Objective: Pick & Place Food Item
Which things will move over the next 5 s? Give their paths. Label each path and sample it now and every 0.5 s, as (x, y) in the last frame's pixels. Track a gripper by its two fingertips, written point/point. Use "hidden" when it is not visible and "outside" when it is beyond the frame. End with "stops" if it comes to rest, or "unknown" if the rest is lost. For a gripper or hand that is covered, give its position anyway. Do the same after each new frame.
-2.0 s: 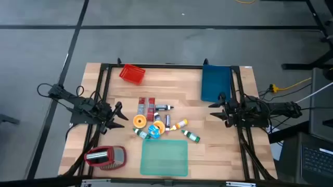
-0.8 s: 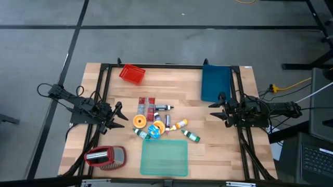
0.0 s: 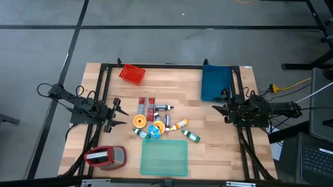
orange ribbon spool: (139, 122) (139, 122) (139, 122) (139, 122) (139, 122) (139, 122) (139, 122) (141, 122) (143, 120) (146, 106) (137, 83)
robot's left gripper: (129, 116)/(127, 123) (130, 110)/(129, 117) (125, 106)/(123, 114) (125, 96)/(126, 104) (135, 99)/(136, 106) (140, 109)/(140, 116) (139, 111)/(138, 118) (141, 114)/(140, 119) (140, 116)/(140, 117) (144, 99)/(144, 99) (134, 78)/(134, 78)
robot's right gripper: (213, 105)/(212, 98) (214, 100)/(214, 93) (215, 98)/(215, 91) (215, 91)/(218, 85) stops

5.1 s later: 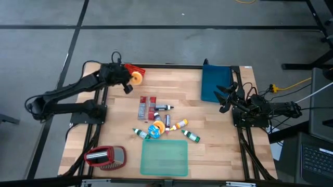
orange ribbon spool: (135, 78) (134, 72) (132, 70) (131, 69) (132, 71) (131, 73) (130, 74) hidden (130, 74) stops
robot's left gripper: (132, 76)/(133, 76) (131, 70)/(132, 70) (129, 68)/(129, 69) (127, 67)/(127, 68) (129, 69)/(129, 69) (129, 69)/(131, 71) (138, 70)/(141, 74) (154, 100)/(153, 106) (155, 113)/(154, 121) (162, 115)/(161, 123) (162, 121)/(158, 128)

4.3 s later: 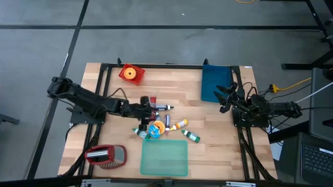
orange ribbon spool: (159, 127) (159, 127) (159, 127) (160, 126) (161, 124) (156, 110) (147, 88) (139, 74) (135, 71) (133, 70) (131, 71)
robot's left gripper: (157, 112)/(156, 120) (164, 120)/(161, 127) (161, 121)/(158, 128) (161, 120)/(159, 125) (162, 122)/(162, 123) (162, 107)/(162, 108) (147, 82)/(147, 83) (138, 69)/(138, 70) (132, 68)/(133, 68) (131, 68)/(131, 68) (127, 68)/(128, 69)

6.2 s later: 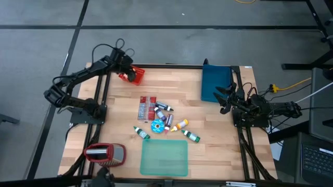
blue ribbon spool: (158, 126) (158, 126) (158, 126) (158, 126) (158, 127) (158, 127) (157, 125) (162, 128) (162, 112) (151, 94) (137, 77)
robot's left gripper: (134, 69)/(137, 73) (150, 87)/(150, 93) (154, 110)/(154, 117) (159, 117)/(160, 125) (158, 118)/(158, 126) (157, 117)/(158, 124) (155, 117)/(156, 124) (161, 124)/(161, 125) (164, 110)/(164, 111) (143, 78)/(144, 78) (130, 68)/(130, 69)

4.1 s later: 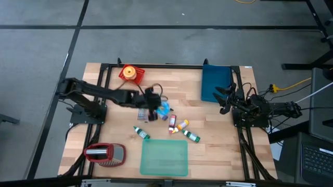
blue ribbon spool: (162, 108) (148, 91) (134, 73) (130, 69) stops
robot's left gripper: (161, 104)/(162, 104) (138, 74)/(139, 75) (129, 68)/(129, 68) (127, 66)/(127, 66) (125, 65)/(126, 65) (125, 68)/(125, 69) stops

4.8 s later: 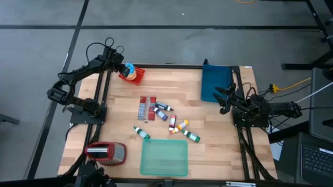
robot's left gripper: (126, 68)/(127, 68) (126, 66)/(129, 68) (123, 62)/(127, 65) (136, 67)/(138, 71) (144, 94)/(145, 101) (145, 110)/(146, 118) (146, 118)/(146, 126) (144, 113)/(145, 121) (144, 116)/(144, 118) (146, 117)/(146, 117) (152, 106)/(152, 106)

